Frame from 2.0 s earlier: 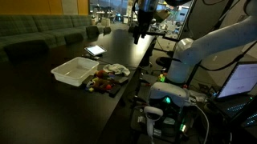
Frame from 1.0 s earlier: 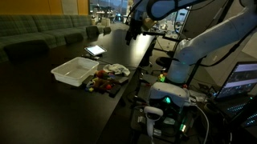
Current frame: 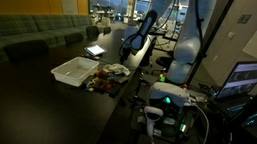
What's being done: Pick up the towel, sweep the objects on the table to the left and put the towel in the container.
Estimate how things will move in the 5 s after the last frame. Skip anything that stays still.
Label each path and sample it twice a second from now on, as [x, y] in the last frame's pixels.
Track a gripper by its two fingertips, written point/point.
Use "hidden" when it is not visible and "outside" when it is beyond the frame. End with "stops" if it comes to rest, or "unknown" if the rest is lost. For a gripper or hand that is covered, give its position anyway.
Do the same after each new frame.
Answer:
white towel: [117, 70] [117, 70] [117, 70] [117, 70] [118, 70] [120, 70] [124, 70] [130, 72] [133, 76] [129, 85] [122, 93]
brown plush toy: [102, 84] [102, 84] [102, 84] [102, 84] [102, 84] [102, 84] [102, 84] [102, 84] [102, 84] [101, 87] [98, 92]
dark rectangular box: [115, 90] [115, 90] [115, 90] [115, 90] [115, 90] [115, 90] [115, 90] [115, 90] [115, 90] [113, 100] [108, 107]
gray board eraser: [122, 80] [122, 80] [122, 80] [122, 80] [122, 80] [122, 80] [122, 80] [122, 80] [122, 81] [118, 87] [110, 93]
gripper: [125, 60]/[122, 64] [121, 67]/[117, 71] [119, 66]/[115, 70] [120, 67]/[116, 71] [120, 69]/[117, 72] [120, 70]/[119, 71] [126, 70]/[126, 70] [133, 70]/[132, 70] [136, 77]/[136, 78] [128, 85]/[128, 86] [120, 91]/[120, 91]

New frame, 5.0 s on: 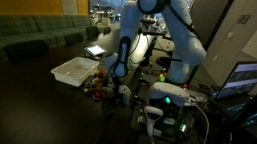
white towel: [122, 93] [113, 103] [105, 111] [99, 112] [100, 108] [109, 95] [118, 82] [126, 70] [122, 72] [119, 75] [116, 79]
brown plush toy: [98, 92] [90, 95] [82, 97] [78, 97] stops
dark rectangular box: [108, 107] [104, 112] [95, 118] [88, 121] stops
gray board eraser: [110, 93] [99, 102] [84, 109] [77, 110] stops
gripper: [120, 91]/[120, 91] [111, 101]/[111, 101] [100, 108]/[99, 108] [91, 108]/[90, 108] [94, 102]/[94, 103] [114, 89]/[114, 89] [126, 74]/[125, 75] [126, 64]/[125, 64] [119, 64]/[118, 64] [117, 71]/[116, 71] [113, 77]/[112, 77]

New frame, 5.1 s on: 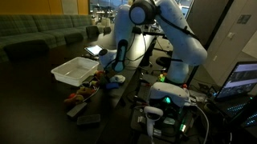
white towel: [116, 79] [111, 86] [105, 93] [98, 104] [91, 112] [99, 102] [107, 91] [114, 79] [117, 70] [111, 71] [110, 74]
brown plush toy: [79, 97] [78, 97] [71, 100] [65, 104] stops
red and green plush toy: [101, 79] [94, 83] [88, 86] stops
dark rectangular box: [88, 121] [88, 121] [88, 121] [88, 123] [82, 135] stops
gray board eraser: [77, 110] [77, 110] [77, 110] [71, 114] [64, 118] stops
blue sponge: [112, 86] [106, 93] [98, 101] [91, 114] [84, 124] stops
gripper: [112, 78]/[111, 78] [105, 85]/[105, 85] [99, 93]/[98, 93] [90, 104]/[90, 104] [81, 111]/[80, 112] [82, 105]/[81, 106] [101, 90]/[101, 90] [115, 74]/[114, 74] [116, 63]/[115, 64] [110, 66]/[110, 66] [108, 69]/[108, 69]

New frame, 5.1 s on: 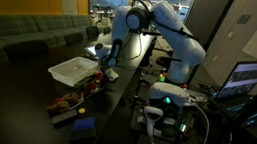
white towel: [110, 74] [108, 76] [105, 78] [103, 81] [98, 89] [90, 99] [84, 105] [86, 103] [94, 95] [102, 87] [103, 84]
brown plush toy: [63, 104] [63, 104] [63, 104] [63, 104] [58, 106] [46, 112] [38, 115] stops
red and green plush toy: [86, 87] [86, 87] [86, 87] [86, 88] [84, 94] [79, 108] [73, 116] [72, 118] stops
dark rectangular box: [82, 135] [82, 135] [82, 135] [82, 135] [82, 135] [83, 136] [85, 139] stops
gray board eraser: [64, 118] [64, 118] [64, 118] [64, 118] [64, 119] [61, 123] [54, 130] stops
blue sponge: [84, 124] [84, 124] [84, 124] [84, 124] [84, 124] [83, 126] [81, 133] stops
yellow tub with orange lid: [98, 74] [94, 77] [90, 79] [85, 81] [77, 86] [67, 91] [65, 92] hidden [66, 92] stops
gripper: [108, 70]/[108, 70] [105, 74]/[105, 74] [99, 77]/[99, 77] [94, 81]/[94, 81] [87, 90]/[87, 90] [77, 103]/[77, 103] [68, 110]/[67, 110] [70, 100]/[70, 100] [88, 86]/[88, 86] [101, 78]/[100, 78] [100, 76]/[100, 76]

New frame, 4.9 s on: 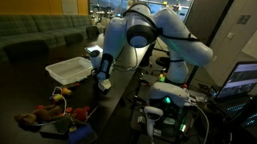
white towel: [104, 84] [101, 83] [97, 84] [93, 86] [85, 92] [76, 100] [73, 95] [74, 84] [74, 73] [96, 69] [112, 67]
brown plush toy: [38, 115] [38, 115] [38, 115] [38, 115] [35, 120] [31, 125] stops
yellow tub with orange lid: [66, 92] [66, 92] [66, 92] [66, 92] hidden hidden hidden hidden [65, 96] [58, 97] [55, 99]
gripper: [102, 77]/[101, 77] [96, 76]/[96, 77] [91, 79]/[90, 79] [84, 83]/[84, 83] [75, 87]/[75, 88] [63, 95]/[63, 95] [54, 97]/[53, 98] [49, 78]/[49, 78] [68, 61]/[67, 61] [92, 60]/[91, 60] [111, 60]/[110, 61]

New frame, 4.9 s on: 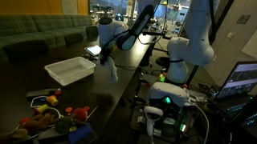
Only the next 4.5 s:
white towel: [110, 68] [120, 63] [114, 60] [98, 59] [85, 57] [80, 59] [79, 61] [78, 66] stops
yellow tub with orange lid: [53, 100] [63, 97] [55, 100] [60, 97] [57, 99] stops
gripper: [107, 61]/[107, 62] [117, 57]/[117, 57] [112, 55]/[112, 55] [95, 52]/[95, 52] [83, 51]/[83, 51] [77, 51]/[77, 51] [79, 53]/[76, 54] [77, 47]/[70, 50] [80, 42]/[72, 46] [90, 39]/[82, 43]

